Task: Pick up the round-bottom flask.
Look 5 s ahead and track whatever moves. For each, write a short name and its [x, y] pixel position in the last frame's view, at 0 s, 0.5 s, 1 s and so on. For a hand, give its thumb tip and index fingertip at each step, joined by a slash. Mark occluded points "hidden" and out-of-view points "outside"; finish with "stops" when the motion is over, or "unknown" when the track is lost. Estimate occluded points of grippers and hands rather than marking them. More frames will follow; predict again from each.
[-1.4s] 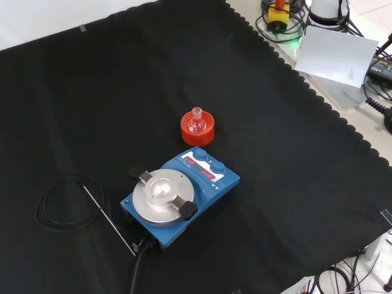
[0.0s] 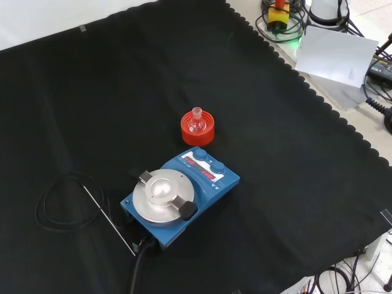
five-fingered robot hand: outside [187, 7]/[158, 3] [183, 50]/[153, 46] [190, 80]/[161, 77] [201, 96]/[172, 94] [215, 111]/[186, 110] [214, 114]/[185, 110] [211, 115]/[183, 111] [209, 116]/[182, 112] stops

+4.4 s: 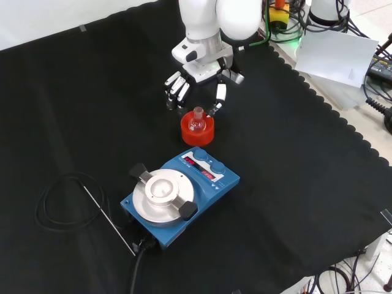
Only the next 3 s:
round-bottom glass flask: [197, 123] [197, 123] [197, 123] [196, 121] [193, 119] [192, 111] [191, 107]
five-fingered robot hand: [208, 116]/[181, 113] [207, 117]/[184, 114] [206, 117]/[186, 114] [205, 117]/[187, 113] [204, 115]/[187, 111] [202, 107]/[185, 104] [202, 103]/[184, 100]

